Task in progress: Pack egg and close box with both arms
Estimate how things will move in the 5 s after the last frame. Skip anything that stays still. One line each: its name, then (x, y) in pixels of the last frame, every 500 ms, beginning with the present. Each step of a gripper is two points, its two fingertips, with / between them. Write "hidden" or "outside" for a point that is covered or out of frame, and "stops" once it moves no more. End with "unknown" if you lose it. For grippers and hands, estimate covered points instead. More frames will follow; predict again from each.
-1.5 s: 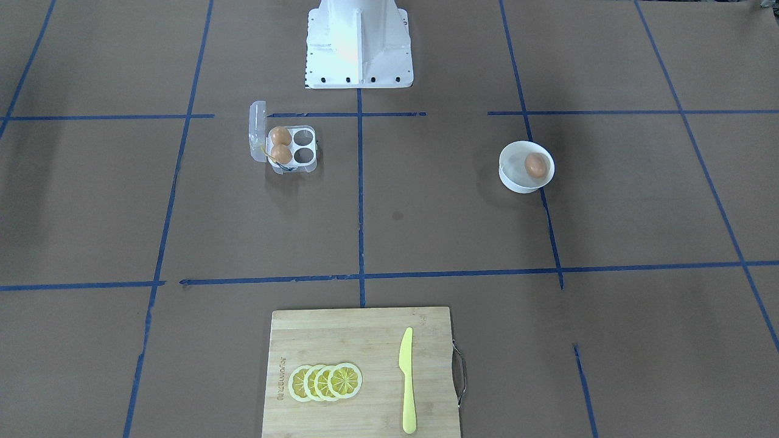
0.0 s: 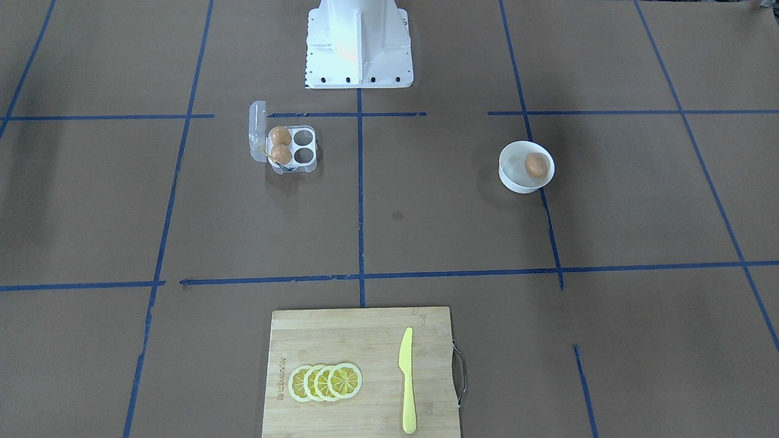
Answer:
robot's left gripper: outside outside outside/(774, 179) (675, 191)/(633, 169) (580, 178)/(549, 171) (568, 168)/(538, 169) (559, 164)/(530, 166) (552, 162)/(523, 163) (546, 161)/(517, 163) (541, 167)/(512, 168) (534, 170)/(506, 172)

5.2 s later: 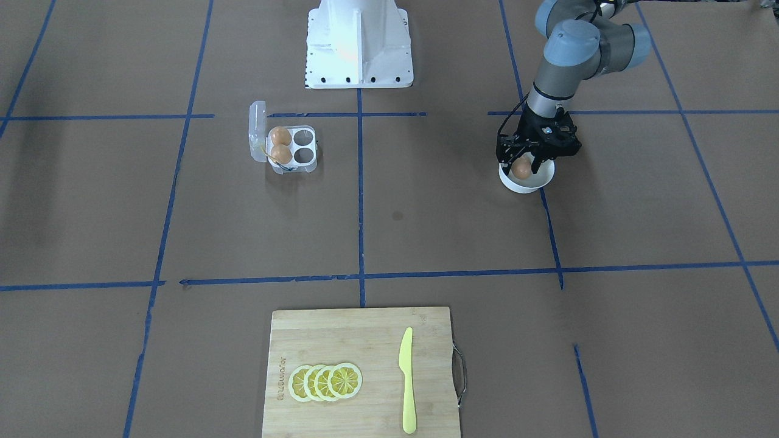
brown egg: (521, 169) (530, 171) (511, 172) (463, 168) (405, 160) (347, 151) (308, 144) (296, 141) (299, 147) stops
robot's left gripper: (532, 172)/(506, 173) (533, 174)/(513, 173) (536, 182)/(513, 176) (457, 179)/(435, 164) (411, 182)/(394, 165) (340, 161)/(328, 146) (305, 154)/(296, 138) (298, 152)/(289, 136) (299, 153)/(287, 130) (306, 157)/(287, 125) (347, 178)/(322, 144)

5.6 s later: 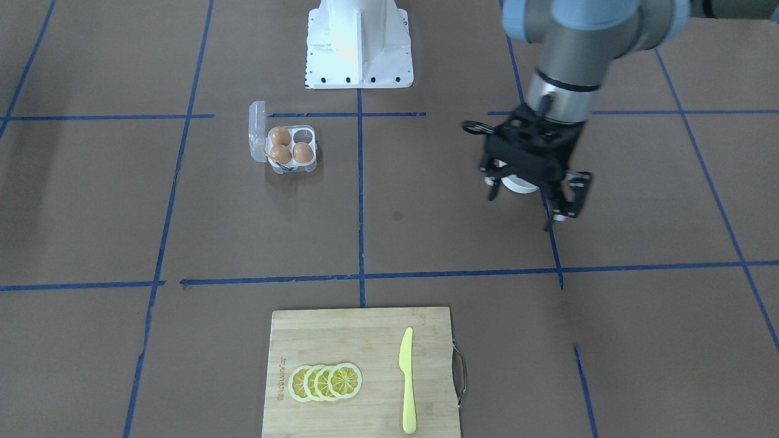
robot's left gripper: (559, 226)/(508, 199) outside/(728, 201) outside outside outside outside outside outside outside outside outside
robot's right gripper: outside outside outside outside (35, 166)/(9, 172) (139, 153)/(136, 154) (223, 145)/(223, 145) (292, 138)/(292, 138) (289, 144)/(284, 146) (195, 180)/(187, 181) (26, 195)/(16, 196)

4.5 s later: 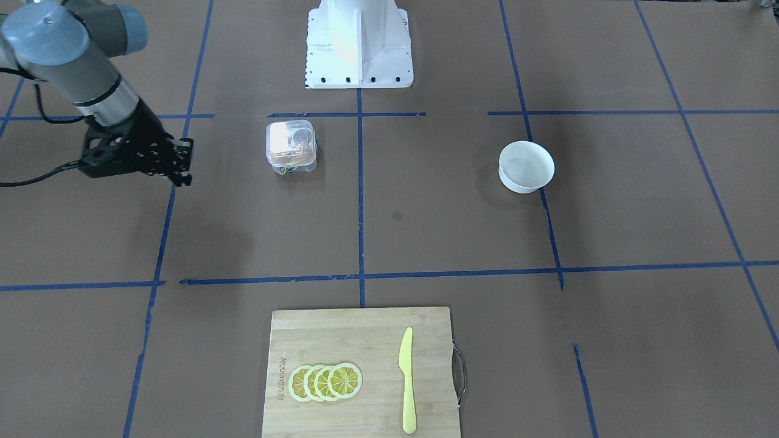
robot's right gripper: (195, 180)/(187, 181) (26, 195)/(16, 196) outside outside outside outside outside stops

